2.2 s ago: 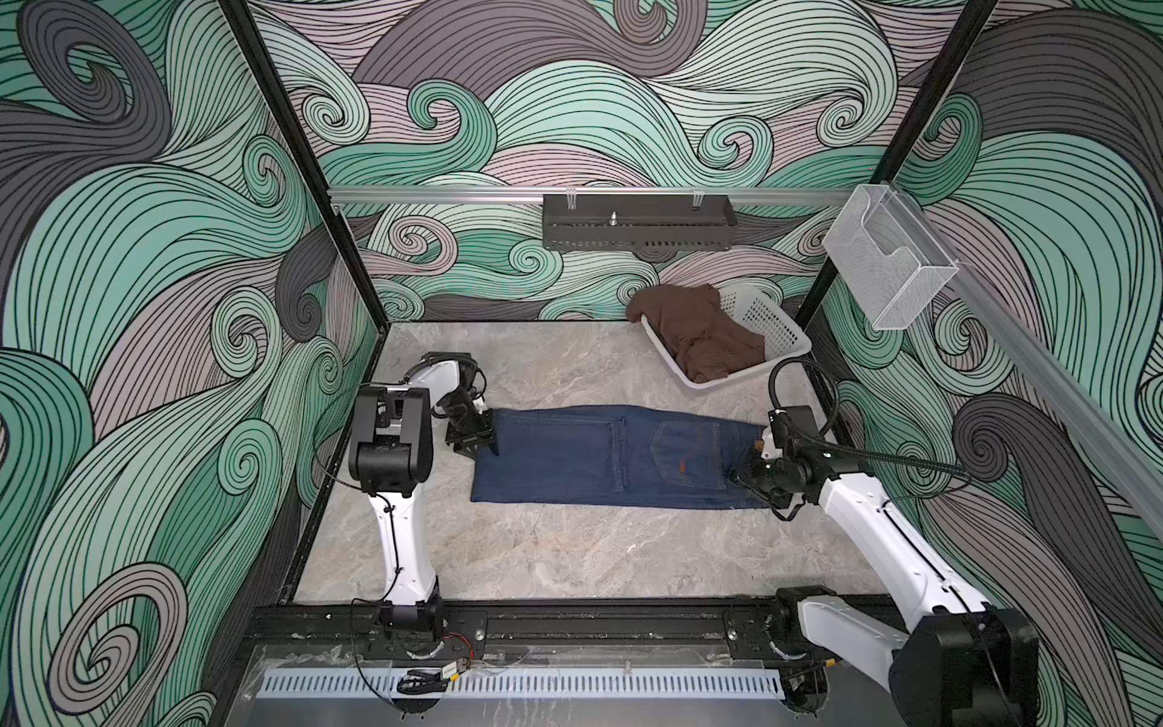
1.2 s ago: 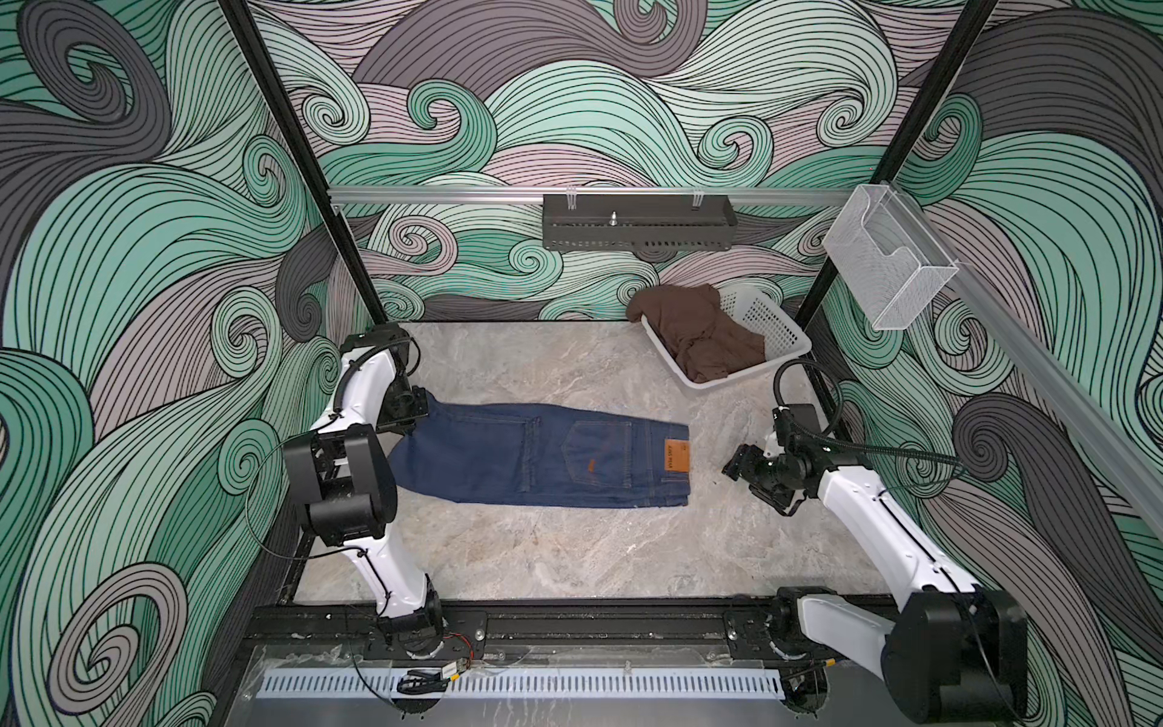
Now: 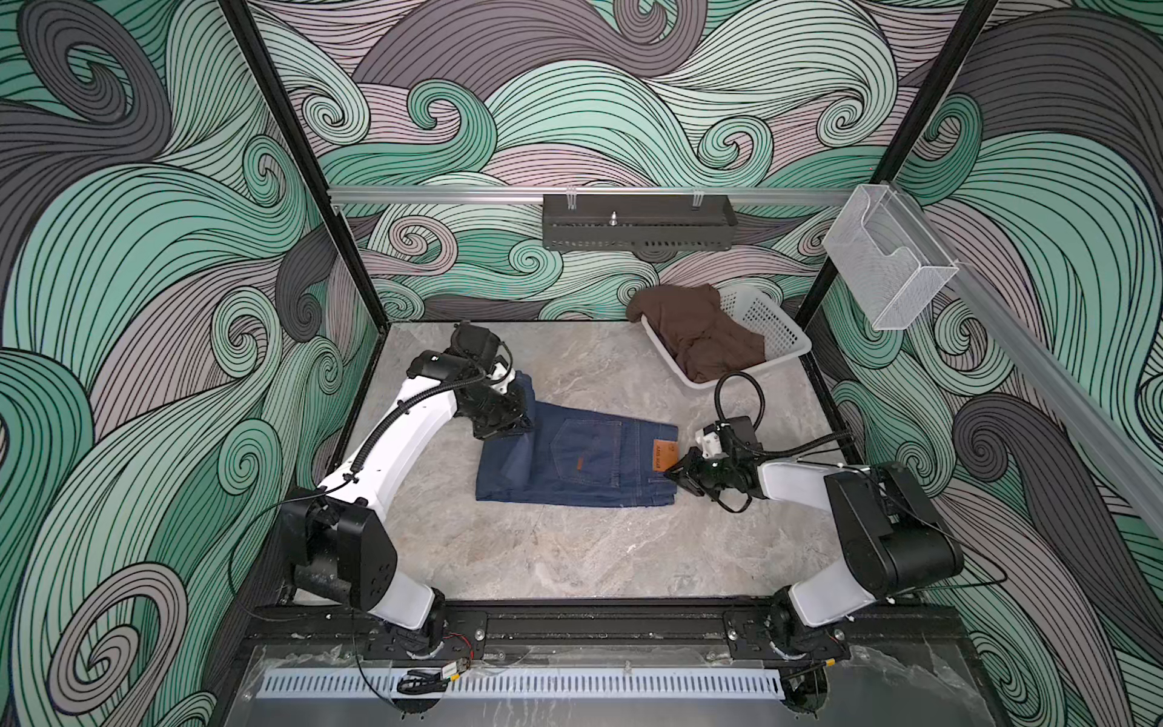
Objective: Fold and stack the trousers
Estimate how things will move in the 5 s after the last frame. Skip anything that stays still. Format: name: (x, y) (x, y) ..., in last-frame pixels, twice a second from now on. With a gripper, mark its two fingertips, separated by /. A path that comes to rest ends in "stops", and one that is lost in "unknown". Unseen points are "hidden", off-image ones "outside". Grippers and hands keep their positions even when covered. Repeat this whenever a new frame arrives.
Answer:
robot's left gripper: (531, 429)/(532, 428) (585, 445)/(585, 444) (626, 446)/(627, 446) (638, 450)/(639, 449) (637, 453)/(648, 450) (606, 403)/(629, 397) (538, 423)/(555, 415) (523, 431)/(540, 423) (507, 436)/(536, 429) (493, 463)/(522, 457) (482, 462)/(521, 455)
robot's right gripper: (665, 475)/(669, 479) (655, 475)/(656, 476) (646, 476)/(647, 477) (641, 475)/(642, 476) (640, 475)/(643, 478) (675, 447)/(693, 454) (644, 458)/(648, 459) (654, 465)/(663, 469) (647, 466)/(671, 470) (616, 486)/(630, 487) (600, 459)/(634, 459)

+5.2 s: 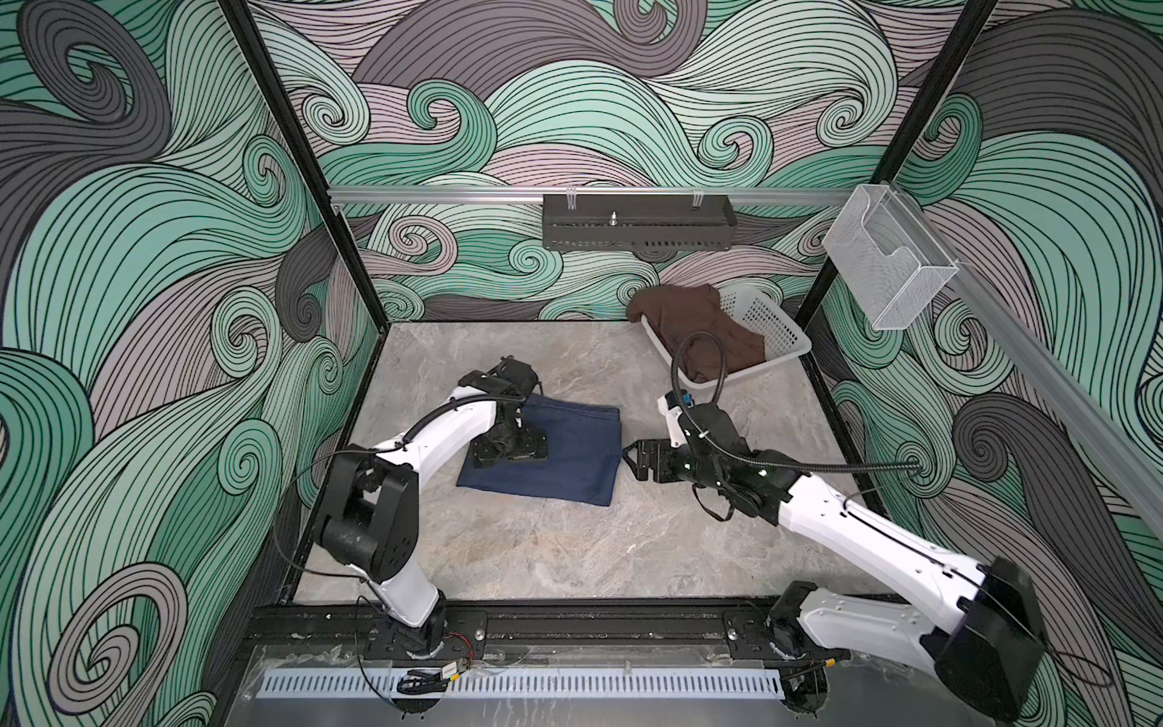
blue denim trousers: (543, 451) (536, 442) (520, 423) (485, 396) (447, 380) (426, 367) stops
robot's left gripper: (495, 466)/(540, 460) (518, 479)/(561, 477) (489, 451)/(530, 448) (455, 427)/(495, 421) (416, 413)/(455, 404) (396, 398)/(435, 389) (404, 387)/(443, 376) (440, 353)/(479, 340) (420, 386)/(466, 374) (389, 434)/(434, 413) (388, 442)/(431, 422)
robot's right gripper: (623, 453)/(660, 451) (647, 472)/(686, 469) (648, 467)/(687, 463) (653, 459)/(691, 454) (646, 455)/(683, 454) (637, 451)/(672, 450) (634, 445)/(669, 445) (652, 437)/(688, 438) (701, 438)/(750, 436) (752, 437)/(800, 449) (734, 421)/(779, 428)

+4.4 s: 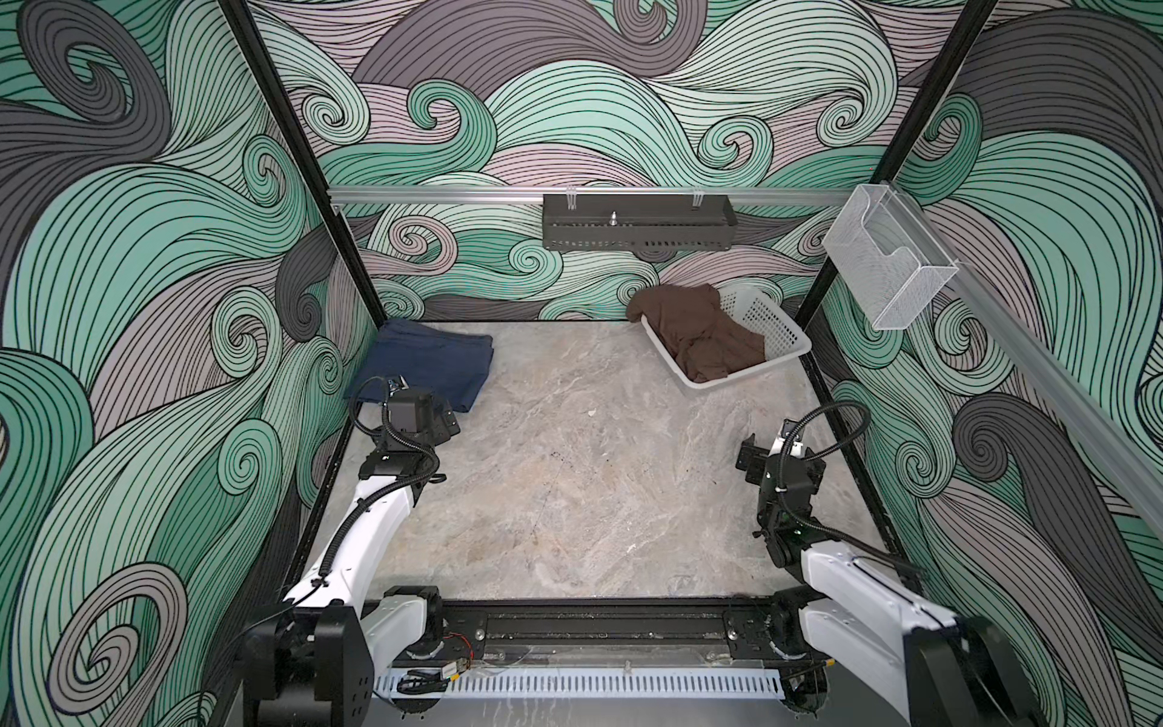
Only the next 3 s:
robot's left gripper: (394, 428)/(439, 409) (386, 444)/(429, 423) (405, 433)/(448, 420) (420, 423)/(462, 416) stops
robot's right gripper: (753, 436)/(804, 449) (741, 418)/(787, 427) (727, 409)/(772, 413) stops

